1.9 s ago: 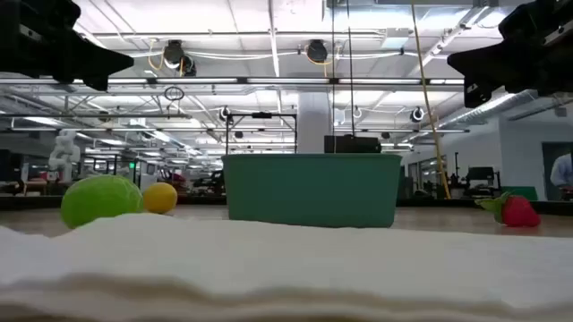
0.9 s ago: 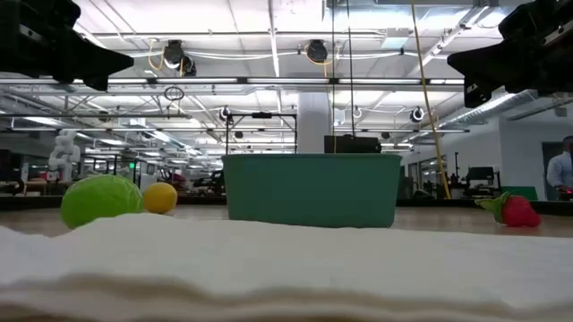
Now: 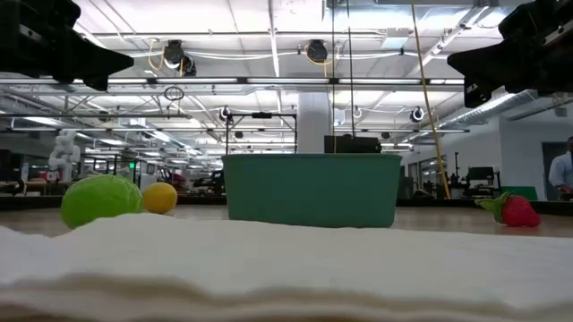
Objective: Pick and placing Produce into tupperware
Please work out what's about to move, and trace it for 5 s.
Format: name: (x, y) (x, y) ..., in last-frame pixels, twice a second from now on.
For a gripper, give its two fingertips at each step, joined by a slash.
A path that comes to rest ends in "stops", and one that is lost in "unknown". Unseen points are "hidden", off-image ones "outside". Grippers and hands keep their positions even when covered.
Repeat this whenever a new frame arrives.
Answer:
robot's left gripper: (132, 62)/(132, 62) (132, 62)/(132, 62) (132, 62)/(132, 61) (133, 50)/(133, 50) (133, 25)/(132, 25) (138, 55)/(138, 54) (137, 69)/(137, 69) (138, 65)/(137, 64) (137, 67)/(137, 67) stops
robot's right gripper: (449, 71)/(449, 71) (449, 72)/(449, 72) (449, 72)/(449, 72) (449, 71)/(449, 71) (449, 65)/(449, 65) (448, 67)/(448, 67) (442, 83)/(442, 83) (429, 76)/(429, 76) (418, 64)/(418, 64) (424, 73)/(424, 73) (432, 72)/(432, 72)

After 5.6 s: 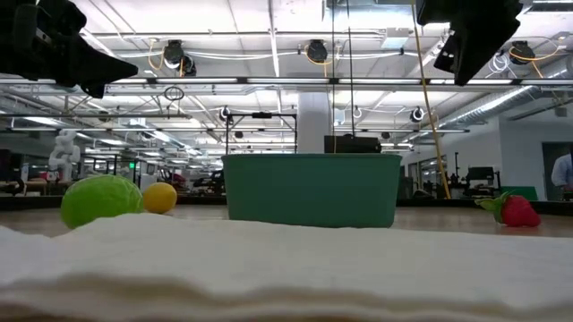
robot's right gripper: (459, 83)/(459, 83) (475, 95)/(475, 95) (477, 109)/(477, 109) (485, 109)/(484, 110) (499, 98)/(486, 114) (509, 118)/(485, 139) (519, 161)/(493, 176) (528, 188)/(501, 203) (526, 205)/(500, 218) (519, 211)/(490, 215) (514, 219)/(483, 217)

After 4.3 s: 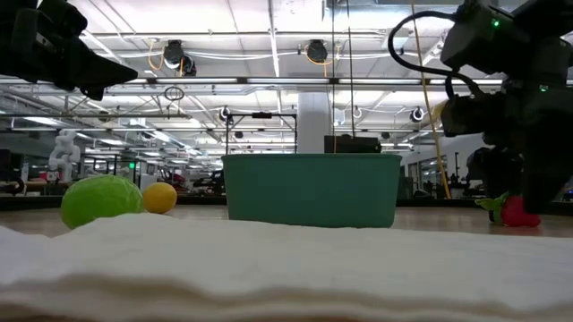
red toy strawberry: (513, 210) (513, 210) (513, 210) (512, 210) (515, 210) (520, 210) (520, 210) (519, 210) (516, 210) (507, 208) (502, 189)
robot's right gripper: (522, 210)/(494, 217) (511, 212)/(483, 214) (520, 220)/(486, 217) (516, 220)/(491, 218) (510, 190)/(489, 194) (513, 190)/(489, 195) (530, 204)/(495, 207) (529, 219)/(495, 218) (524, 219)/(497, 218) (516, 219)/(500, 218) (506, 191)/(488, 195)

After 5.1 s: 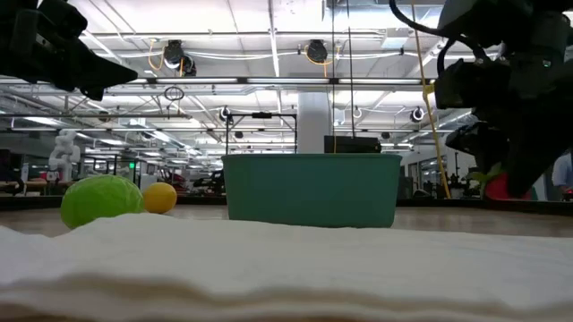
red toy strawberry: (501, 184) (486, 150) (464, 105) (442, 61) (425, 51) (401, 54) (377, 57) (350, 65) (330, 82) (328, 103) (328, 130)
robot's right gripper: (504, 186)/(487, 191) (491, 153)/(476, 159) (465, 101)/(454, 111) (443, 63)/(435, 75) (442, 61)/(435, 73) (426, 83)/(419, 94) (389, 82)/(383, 94) (352, 63)/(348, 76) (337, 82)/(332, 97) (337, 106)/(327, 118) (335, 134)/(325, 141)

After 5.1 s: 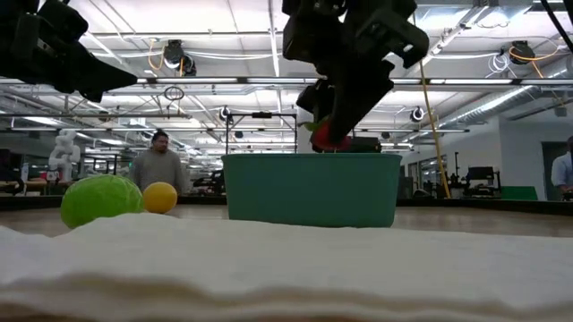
red toy strawberry: (329, 135) (327, 147) hidden hidden hidden hidden hidden hidden hidden hidden hidden
green tupperware container: (312, 190) (312, 190) (312, 190) (312, 190) (312, 190) (312, 190) (312, 190) (312, 190) (312, 190) (330, 191) (330, 191)
robot's right gripper: (336, 139)/(325, 146) (333, 147)/(324, 154) (337, 172)/(329, 179) (341, 173)/(330, 178) (342, 178)/(330, 182) (345, 183)/(332, 186) (345, 183)/(331, 186) (340, 181)/(327, 184) (342, 189)/(329, 190) (344, 204)/(331, 203) (356, 204)/(334, 204)

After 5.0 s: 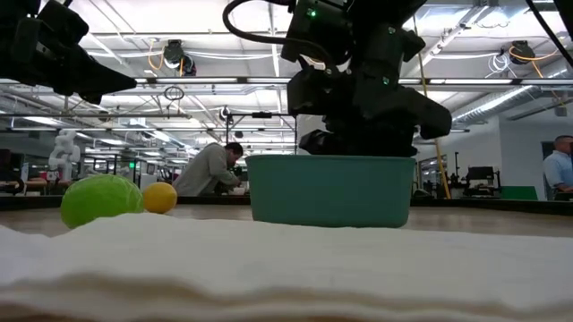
robot's right gripper: (356, 204)/(334, 204) (340, 161)/(325, 162) (329, 139)/(328, 140) (334, 111)/(334, 111) (336, 84)/(336, 84) (336, 45)/(336, 45) (366, 32)/(366, 32) (385, 44)/(385, 44) (394, 57)/(394, 57) (413, 46)/(413, 46) (416, 57)/(416, 57)

